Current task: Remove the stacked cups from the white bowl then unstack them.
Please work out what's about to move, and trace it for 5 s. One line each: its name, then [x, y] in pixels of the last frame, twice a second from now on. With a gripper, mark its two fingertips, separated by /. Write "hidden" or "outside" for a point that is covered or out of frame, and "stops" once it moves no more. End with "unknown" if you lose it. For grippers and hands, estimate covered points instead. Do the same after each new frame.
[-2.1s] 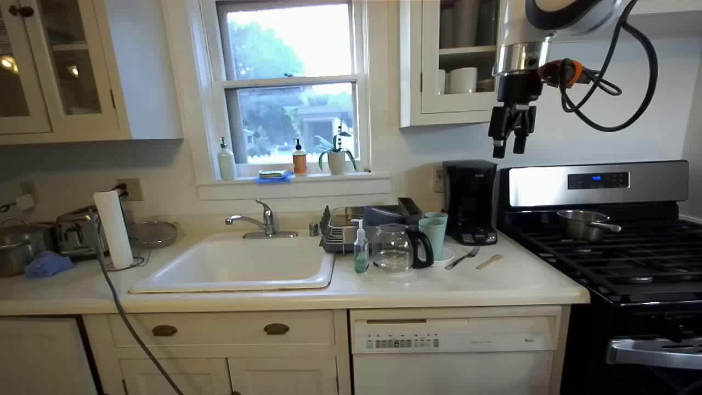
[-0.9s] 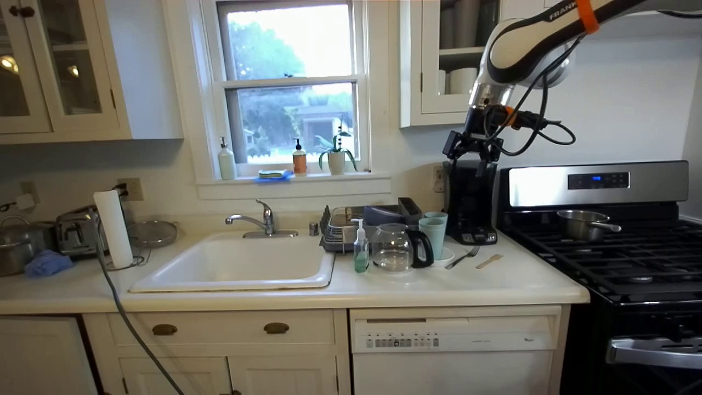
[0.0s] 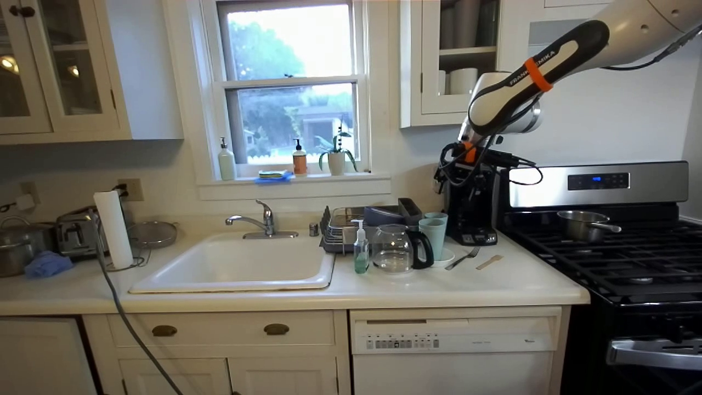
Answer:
teal cup (inner): [432, 238] [432, 238] [432, 238] [432, 238] [431, 238] [429, 236] [428, 222] [454, 205] [479, 214] [485, 219] [490, 219]
teal cup (outer): [432, 241] [432, 241] [432, 241] [432, 241] [431, 241] [429, 239] [427, 226] [453, 208] [478, 217] [485, 224] [490, 224]
gripper: [469, 199]/[440, 193] [466, 208]/[438, 202] [459, 221]/[434, 214] [447, 225]/[432, 220] [442, 224]/[437, 222] [443, 224]/[442, 223] [443, 207]/[441, 207] [470, 190]/[469, 189] [497, 199]/[496, 199] [501, 205]/[499, 204] [506, 205]/[505, 205]

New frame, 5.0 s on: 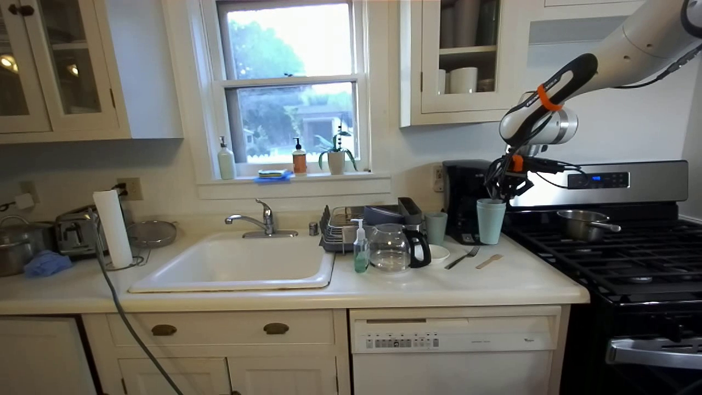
teal cup (inner): [490, 219] [506, 223] [506, 220] [504, 217] [503, 215] [503, 218] [503, 220] [504, 225] [506, 241] [507, 250] [507, 250]
teal cup (outer): [490, 224] [506, 226] [506, 231] [505, 237] stops
wooden fork: [489, 261] [489, 261] [484, 263] [479, 266] stops
gripper: [506, 205]/[505, 205] [521, 205]/[519, 205] [522, 206]/[521, 206] [520, 208]/[518, 208] [517, 197]/[516, 197] [519, 177]/[518, 177] [523, 189]/[521, 189] [523, 213]/[521, 213] [525, 238]/[524, 238] [529, 237]/[517, 234] [530, 209]/[502, 202]

